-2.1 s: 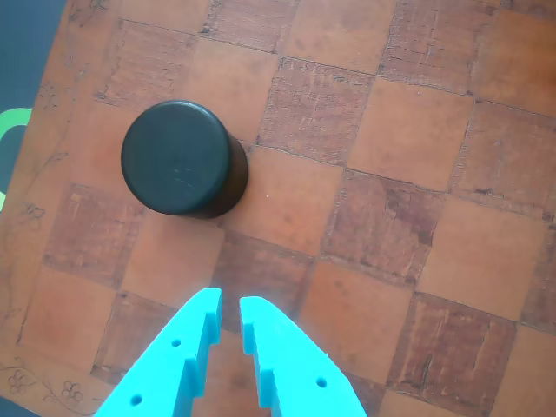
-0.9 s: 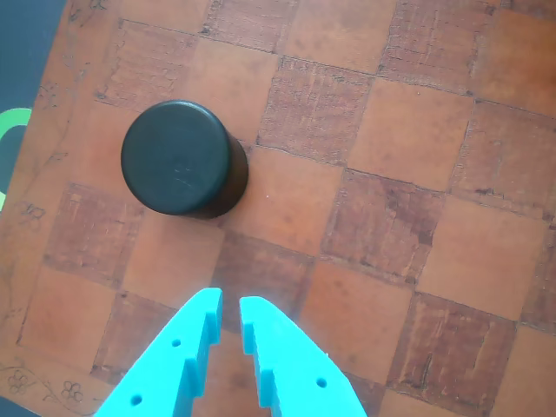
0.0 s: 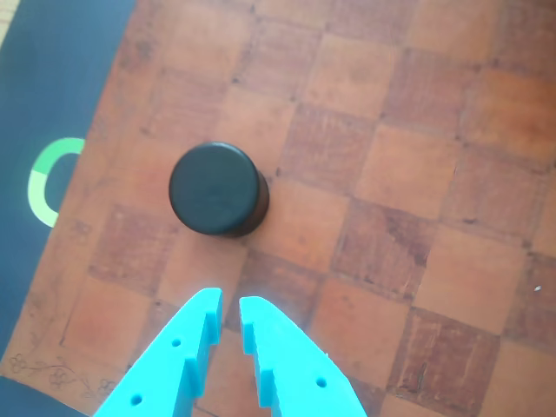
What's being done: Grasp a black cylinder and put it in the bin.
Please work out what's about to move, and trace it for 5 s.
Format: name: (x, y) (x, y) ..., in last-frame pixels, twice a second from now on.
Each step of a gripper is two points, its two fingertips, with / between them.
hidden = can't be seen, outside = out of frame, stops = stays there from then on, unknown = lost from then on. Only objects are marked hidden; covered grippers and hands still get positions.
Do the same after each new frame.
black cylinder: (219, 189) (227, 188) (234, 184) (252, 202) (302, 212) (321, 243) (318, 266) (304, 294) (288, 297) stops
turquoise gripper: (215, 290)/(246, 299) (215, 290)/(246, 299) (215, 290)/(246, 299) (215, 290)/(247, 299) (215, 290)/(354, 294) (215, 290)/(409, 295) (215, 290)/(415, 295) (215, 290)/(400, 294) (214, 290)/(358, 291) stops

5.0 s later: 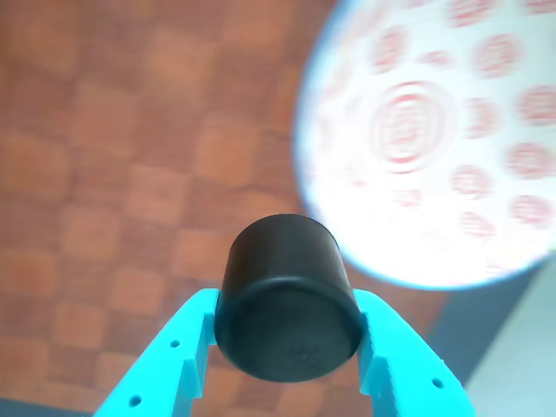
black cylinder: (288, 297) (288, 297) (289, 297) (286, 236) (311, 139) (390, 60) (520, 0) hidden hidden hidden hidden
turquoise gripper: (214, 290)/(358, 291) (214, 290)/(358, 291) (215, 290)/(362, 291) (215, 290)/(329, 292) (215, 290)/(275, 296) (215, 290)/(246, 299) stops

